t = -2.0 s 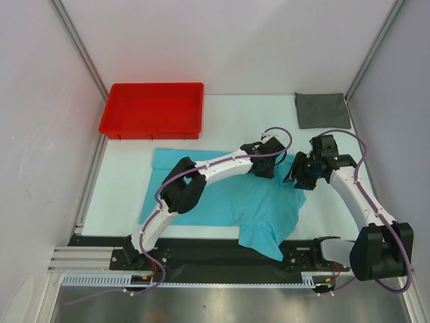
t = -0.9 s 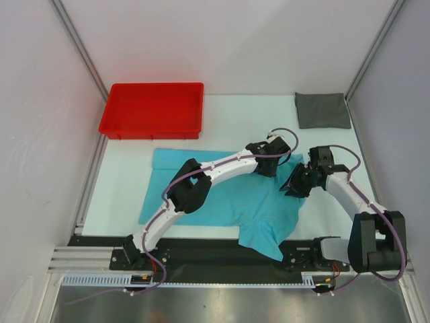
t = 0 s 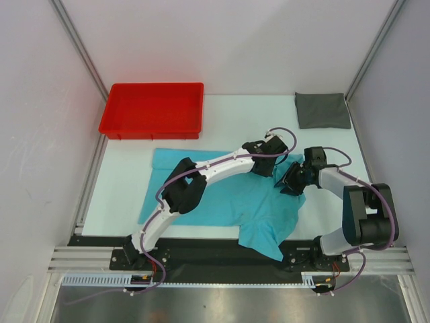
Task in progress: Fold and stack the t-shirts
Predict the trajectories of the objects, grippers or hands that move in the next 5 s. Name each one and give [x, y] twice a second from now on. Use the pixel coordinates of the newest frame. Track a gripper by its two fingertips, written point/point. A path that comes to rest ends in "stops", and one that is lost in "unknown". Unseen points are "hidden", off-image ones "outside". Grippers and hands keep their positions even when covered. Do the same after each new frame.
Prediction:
robot's left gripper: [265, 174]/[265, 174] [265, 173]/[265, 173] [259, 175]/[259, 175] [251, 183]/[251, 183] [249, 186]/[249, 186] [244, 186]/[249, 189] [191, 147]/[197, 147] [169, 150]/[173, 149] [169, 156]/[173, 155] stops
robot's right gripper: [276, 186]/[281, 191] [280, 183]/[280, 184] [282, 186]/[282, 186] [286, 191]/[286, 191] [286, 201]/[286, 201] [285, 201]/[289, 204] [295, 161]/[303, 171] [296, 151]/[300, 159] [297, 149]/[302, 157] [295, 152]/[300, 159] [302, 156]/[302, 156]

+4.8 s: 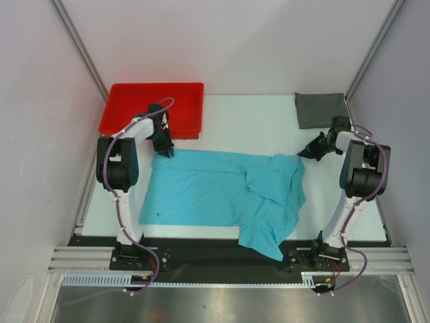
robot's left gripper: [169, 157]/[172, 156] [169, 157]/[172, 156] [168, 156]/[173, 155] [154, 146]/[163, 143] [142, 187]/[148, 184] [137, 216]/[140, 213] [138, 219]/[141, 216] [138, 221]/[141, 216] [141, 218]/[142, 216] stops
robot's right gripper: [299, 155]/[299, 155] [304, 156]/[304, 156] [306, 157]/[306, 157] [311, 144]/[324, 155] [278, 178]/[291, 183] [268, 206]/[276, 208] [268, 215]/[276, 219] [270, 222]/[279, 225] [270, 226]/[278, 229] [271, 244]/[280, 246] [271, 243]/[281, 246]

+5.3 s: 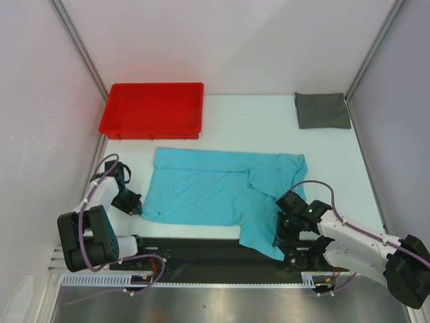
turquoise t-shirt: [228, 194] [228, 193] [228, 182] [230, 177] stops
robot's left gripper: [140, 214]/[140, 214] [135, 211]/[135, 211] [136, 190]/[136, 190] [142, 182]/[142, 182] [145, 171]/[145, 171] [147, 168]/[147, 168] [144, 166]/[149, 163] [141, 182]/[152, 175] [147, 190]/[158, 184] [147, 193]/[157, 186] [150, 189]/[154, 186]
robot's right gripper: [274, 245]/[275, 246] [278, 243]/[278, 243] [285, 204]/[285, 204] [290, 185]/[290, 185] [288, 180]/[288, 180] [287, 177]/[287, 177] [285, 170]/[290, 172] [293, 178]/[307, 186] [297, 199]/[302, 202] [298, 202]/[303, 206] [301, 204]/[305, 207]

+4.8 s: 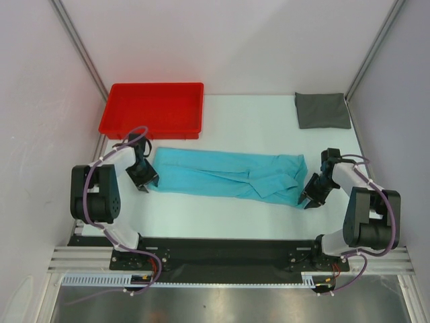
robot's left gripper: [147, 191]/[155, 186] [150, 186]/[150, 186] [145, 188]/[146, 187] [136, 186]/[141, 183] [141, 187]/[144, 184] [169, 175]/[181, 170] [245, 188]/[254, 188] [254, 197]/[263, 196] [252, 199]/[261, 199] [256, 194]/[256, 194] [253, 183]/[253, 183]
robot's right gripper: [300, 203]/[305, 207] [304, 207]/[304, 207] [306, 209]/[306, 209] [307, 201]/[313, 204] [304, 212]/[305, 213] [289, 177]/[307, 189] [284, 179]/[301, 188] [289, 184]/[305, 193] [289, 185]/[306, 194] [286, 184]/[303, 194] [279, 182]/[290, 193]

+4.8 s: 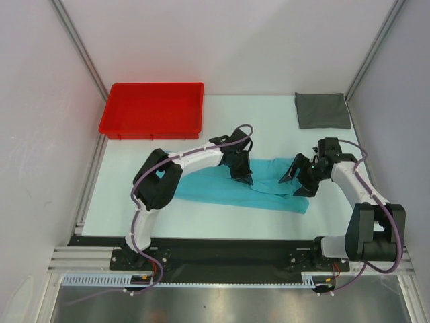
robot's left gripper: [252, 184]/[252, 184] [249, 177]/[249, 177] [245, 173]/[246, 173] [244, 175]/[246, 174] [246, 175]/[246, 175] [245, 179]/[245, 179] [245, 178]/[245, 178] [247, 169]/[247, 169] [246, 171]/[246, 171] [241, 181]/[241, 181] [240, 186]/[240, 186]
robot's right gripper: [280, 182]/[294, 193] [282, 184]/[289, 192] [279, 181]/[288, 192] [274, 186]/[281, 193] [277, 190]/[277, 190] [280, 170]/[280, 170] [281, 171]/[281, 171] [283, 166]/[283, 166] [284, 168]/[284, 168] [283, 176]/[283, 176] [282, 192]/[282, 192]

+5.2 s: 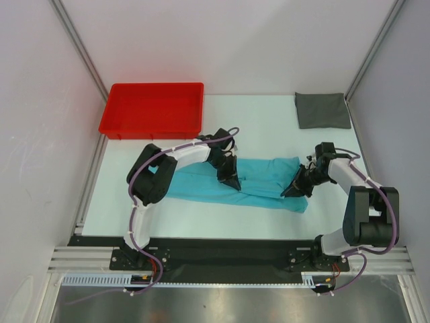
robot's left gripper: [240, 189]/[240, 189] [229, 188]/[239, 186] [237, 183]/[245, 181] [242, 182]/[246, 181] [243, 178]/[243, 178] [238, 180]/[246, 177] [247, 180]/[250, 179] [245, 191]/[249, 190] [205, 165]/[215, 163] [167, 180]/[177, 175] [167, 179]/[177, 174]
robot's right gripper: [283, 195]/[283, 195] [283, 188]/[291, 196] [284, 182]/[291, 188] [284, 183]/[288, 187] [291, 182]/[291, 182] [292, 181]/[296, 184] [284, 184]/[285, 184] [286, 199]/[287, 200] [286, 181]/[301, 192] [290, 203]/[298, 216] [293, 200]/[298, 210]

